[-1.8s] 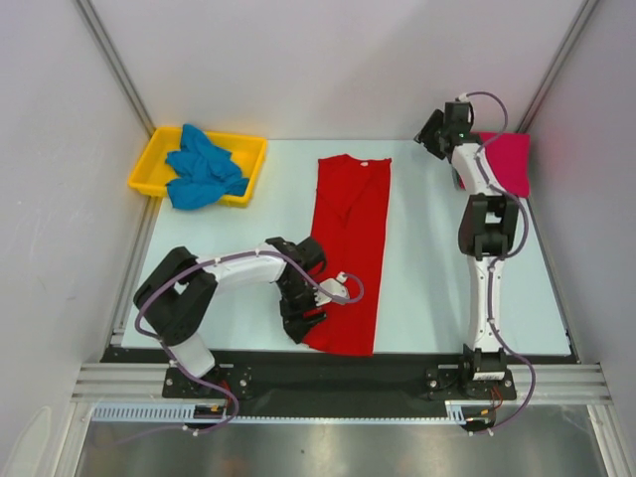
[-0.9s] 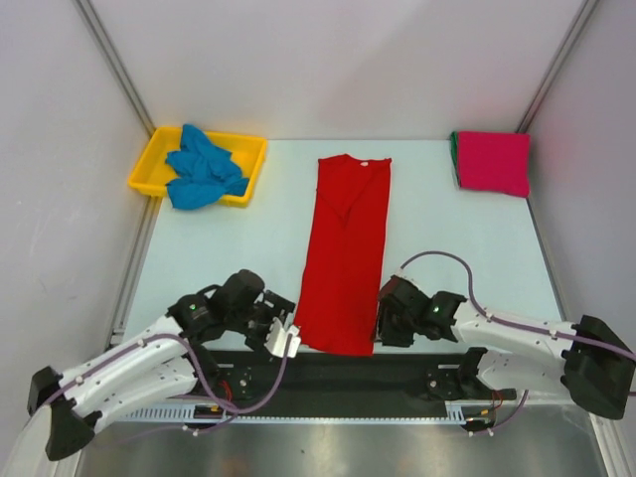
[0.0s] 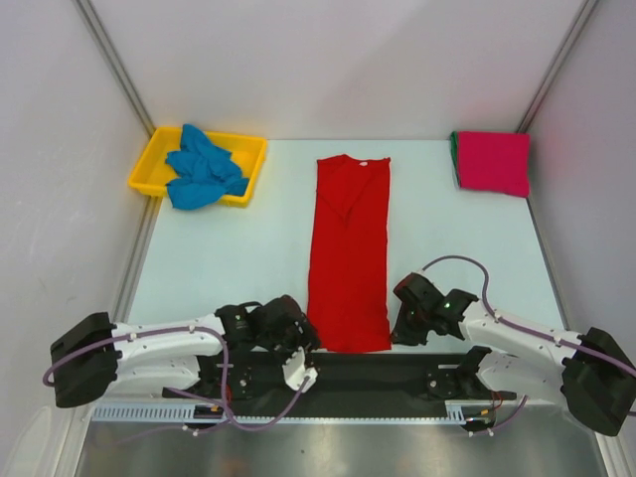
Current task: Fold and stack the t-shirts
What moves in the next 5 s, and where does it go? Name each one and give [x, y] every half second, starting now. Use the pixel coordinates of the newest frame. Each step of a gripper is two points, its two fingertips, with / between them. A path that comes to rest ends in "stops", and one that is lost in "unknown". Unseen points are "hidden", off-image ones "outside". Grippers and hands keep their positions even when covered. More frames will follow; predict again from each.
red t-shirt: [350, 253] [350, 252] [350, 248] [350, 228] [350, 220] [350, 219] [350, 219] [350, 219] [351, 225] [345, 260] [344, 261]
robot's left gripper: [317, 332]/[300, 350] [313, 342]/[312, 343] [320, 321]/[320, 321] [323, 250]/[323, 250] [324, 224]/[324, 224] [322, 203]/[327, 221] [320, 254]/[318, 274] [316, 268]/[313, 281] [312, 277]/[312, 277] [290, 322]/[290, 322] [303, 255]/[303, 255]
robot's right gripper: [390, 340]/[393, 341] [389, 348]/[390, 348] [386, 327]/[386, 327] [383, 248]/[383, 248] [384, 226]/[384, 226] [382, 210]/[395, 215] [373, 261]/[387, 266] [379, 277]/[391, 282] [386, 284]/[386, 284] [381, 333]/[381, 333] [386, 261]/[386, 261]

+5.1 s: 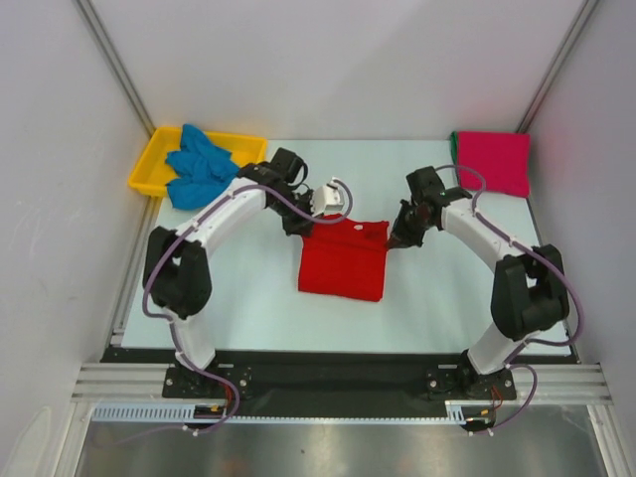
red t-shirt: [344, 257] [347, 248] [345, 244] [345, 243] [344, 242] [398, 191] [428, 177] [457, 163] [478, 140] [491, 139] [494, 148]
robot's left gripper: [310, 235]/[310, 235] [314, 221]/[314, 221] [304, 199]/[310, 210] [292, 205]/[303, 215] [290, 219]/[301, 229] [282, 201]/[303, 220] [278, 193]/[299, 214] [277, 195]/[297, 216] [276, 197]/[296, 218] [274, 197]/[294, 219] [266, 203]/[287, 224]
robot's right gripper: [389, 246]/[389, 246] [388, 226]/[388, 226] [385, 201]/[404, 211] [368, 239]/[390, 247] [372, 237]/[372, 237] [417, 171]/[417, 171] [451, 155]/[451, 155] [486, 137]/[486, 137] [495, 112]/[495, 112] [514, 115]/[514, 115] [521, 138]/[521, 138]

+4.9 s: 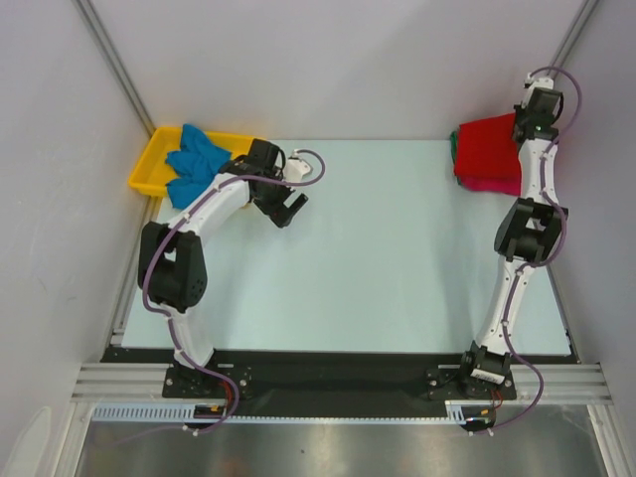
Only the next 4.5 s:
robot's left gripper: [268, 202]/[288, 224] [264, 206]/[284, 228] [264, 208]/[284, 230] [263, 209]/[283, 230] [262, 210]/[282, 231] [262, 210]/[282, 231] [260, 210]/[280, 231] [259, 201]/[280, 223] [223, 232]/[250, 252] [208, 264]/[238, 283]
robot's right gripper: [523, 131]/[523, 131] [515, 137]/[546, 139] [483, 156]/[513, 154] [446, 175]/[463, 166] [463, 172]/[463, 172] [480, 157]/[480, 157] [455, 186]/[465, 180] [448, 168]/[482, 164] [472, 222]/[505, 238] [461, 252]/[490, 271]

